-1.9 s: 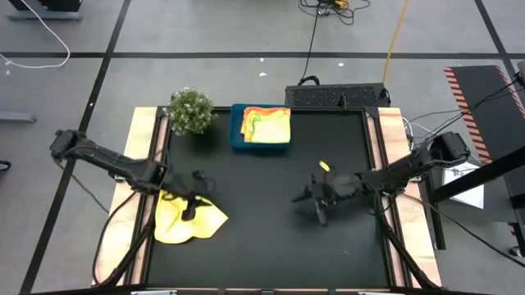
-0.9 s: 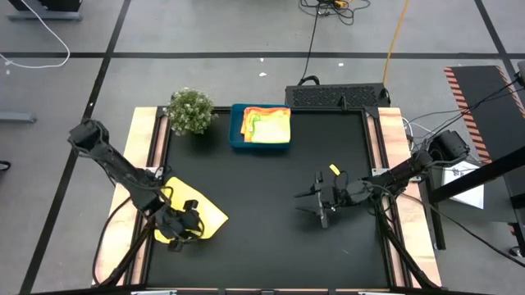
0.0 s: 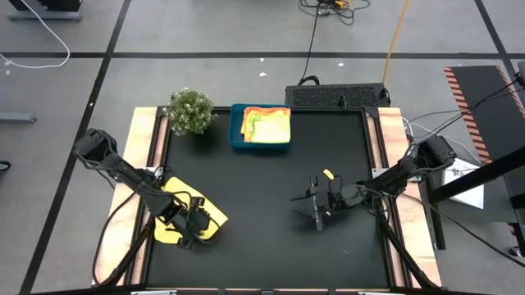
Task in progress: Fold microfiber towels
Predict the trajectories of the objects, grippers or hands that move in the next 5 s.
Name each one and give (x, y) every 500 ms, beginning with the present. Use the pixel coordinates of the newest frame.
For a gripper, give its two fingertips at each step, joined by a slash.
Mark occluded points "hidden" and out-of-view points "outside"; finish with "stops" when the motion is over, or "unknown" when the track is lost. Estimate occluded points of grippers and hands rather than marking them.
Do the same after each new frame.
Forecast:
yellow microfiber towel: (185, 213) (191, 212) (202, 210) (206, 210) (208, 211) (222, 212) (222, 213) (222, 214) stops
left gripper: (205, 226)/(199, 233) (209, 226)/(206, 229) (216, 224)/(214, 227) (219, 224)/(216, 226) (220, 224)/(217, 227) (212, 218)/(204, 229) (210, 200)/(207, 211) (209, 193)/(207, 204) (208, 193)/(205, 205) stops
right gripper: (290, 200)/(291, 211) (272, 199)/(274, 210) (251, 207)/(253, 219) (246, 210)/(246, 219) (247, 216)/(247, 218) (265, 216)/(265, 218) stops

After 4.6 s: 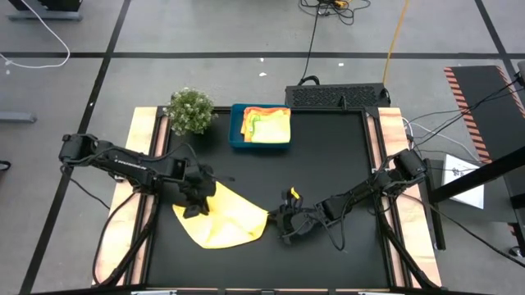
yellow microfiber towel: (220, 216) (220, 216) (219, 219) (219, 219) (220, 220) (234, 206) (249, 196) (249, 198) (249, 198) (248, 199) (246, 206)
left gripper: (207, 193)/(202, 206) (208, 195)/(203, 206) (207, 202)/(204, 209) (206, 205)/(204, 208) (208, 215)/(207, 218) (213, 207)/(211, 211) (222, 211)/(220, 214) (233, 225)/(231, 228) (235, 225)/(233, 228) (231, 229)/(230, 232) (225, 245)/(223, 247)
right gripper: (267, 214)/(267, 216) (267, 213)/(267, 216) (267, 213)/(267, 216) (267, 213)/(267, 216) (267, 213)/(267, 216) (273, 195)/(276, 203) (274, 195)/(280, 214) (261, 201)/(261, 216) (254, 204)/(255, 218) (253, 207)/(254, 221) (251, 215)/(253, 228)

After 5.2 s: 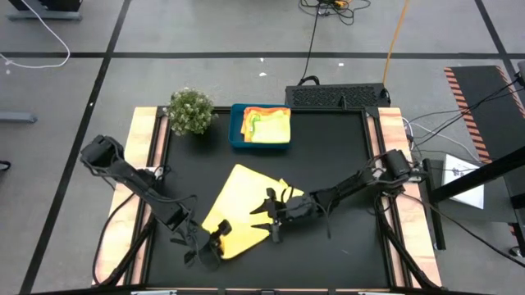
yellow microfiber towel: (246, 209) (249, 211) (249, 211) (249, 211) (249, 211) (249, 211) (248, 211) (247, 209) (246, 204) (244, 199) (244, 198)
left gripper: (222, 252)/(221, 254) (235, 238)/(233, 241) (236, 237)/(234, 240) (236, 236)/(235, 238) (236, 236)/(235, 238) (236, 236)/(235, 238) (233, 240)/(231, 242) (227, 243)/(225, 247) (225, 241)/(222, 247) (224, 238)/(220, 247) (231, 218)/(227, 229)
right gripper: (249, 213)/(250, 226) (245, 211)/(246, 223) (245, 211)/(247, 223) (245, 212)/(247, 223) (245, 213)/(247, 225) (246, 217)/(249, 229) (240, 223)/(244, 234) (233, 224)/(237, 233) (237, 216)/(239, 223) (240, 208)/(241, 212) (240, 206)/(241, 210)

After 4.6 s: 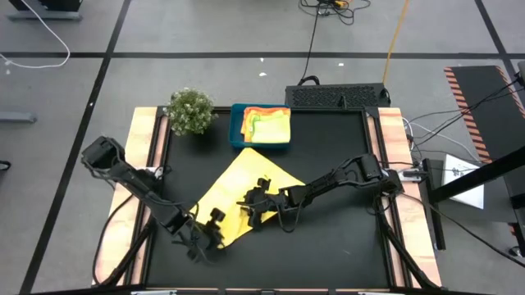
yellow microfiber towel: (244, 197) (244, 198) (243, 200) (243, 201) (244, 201) (244, 201) (244, 208) stops
left gripper: (223, 238)/(219, 247) (233, 213)/(229, 224) (233, 225)/(229, 234) (227, 241)/(223, 247) (225, 248)/(222, 252) (231, 240)/(228, 246) (221, 261)/(212, 273) (224, 248)/(216, 261) (223, 230)/(217, 240) (216, 220)/(215, 226) (216, 217)/(215, 223)
right gripper: (240, 206)/(241, 210) (240, 206)/(241, 210) (240, 206)/(241, 210) (240, 208)/(241, 211) (240, 209)/(241, 211) (240, 209)/(241, 211) (240, 209)/(241, 211) (241, 209)/(241, 212) (242, 212)/(242, 216) (241, 215)/(241, 219) (240, 214)/(240, 222)

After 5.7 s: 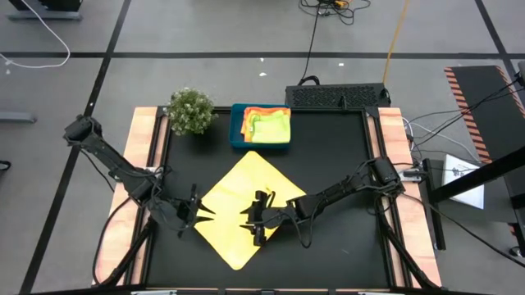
left gripper: (216, 214)/(214, 220) (217, 213)/(215, 218) (217, 213)/(215, 219) (214, 211)/(212, 217) (209, 207)/(208, 213) (209, 207)/(207, 213) (207, 209)/(206, 217) (201, 216)/(202, 226) (200, 217)/(199, 228) (204, 209)/(199, 220) (200, 206)/(198, 219)
right gripper: (240, 213)/(240, 225) (239, 217)/(239, 229) (239, 219)/(239, 231) (239, 223)/(239, 236) (240, 227)/(240, 241) stops

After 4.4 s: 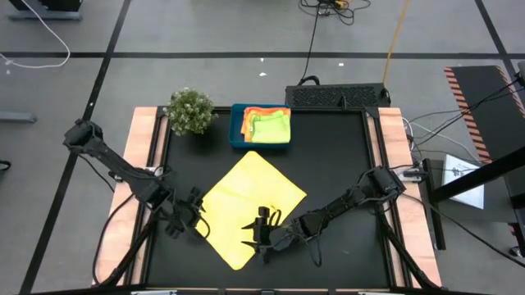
left gripper: (205, 211)/(199, 221) (201, 204)/(198, 217) (195, 215)/(196, 225) (195, 216)/(196, 220) (195, 216)/(196, 220) (195, 216)/(196, 220) (195, 216)/(196, 220) (196, 217)/(196, 220) (196, 218)/(197, 221) (196, 225)/(197, 228) (195, 229)/(196, 233)
right gripper: (241, 229)/(241, 242) (241, 228)/(241, 241) (241, 229)/(241, 243) (241, 229)/(241, 243) (238, 249)/(240, 262) (237, 259)/(239, 271) (236, 261)/(238, 272) (236, 263)/(238, 272) (237, 266)/(238, 270) (240, 267)/(241, 270) (241, 268)/(242, 271)

